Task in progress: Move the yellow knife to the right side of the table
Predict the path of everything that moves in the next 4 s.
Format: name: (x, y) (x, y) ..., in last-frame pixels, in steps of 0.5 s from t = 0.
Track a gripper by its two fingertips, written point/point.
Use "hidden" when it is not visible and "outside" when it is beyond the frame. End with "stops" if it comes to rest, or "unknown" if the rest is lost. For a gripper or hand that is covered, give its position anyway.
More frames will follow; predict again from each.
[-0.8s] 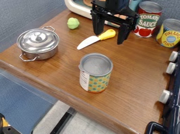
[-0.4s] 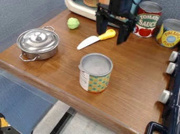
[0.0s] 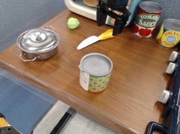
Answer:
toy knife with yellow handle: (96, 39) (96, 39) (96, 39) (99, 40) (124, 45) (149, 52) (152, 64) (143, 68) (141, 69)
black robot gripper: (100, 26)/(115, 35) (96, 30)/(108, 39) (97, 33)/(107, 40) (103, 36)/(111, 41) (127, 39)/(138, 44) (152, 45)/(163, 50) (153, 57)/(165, 62) (144, 61)/(154, 66) (134, 59)/(155, 68)

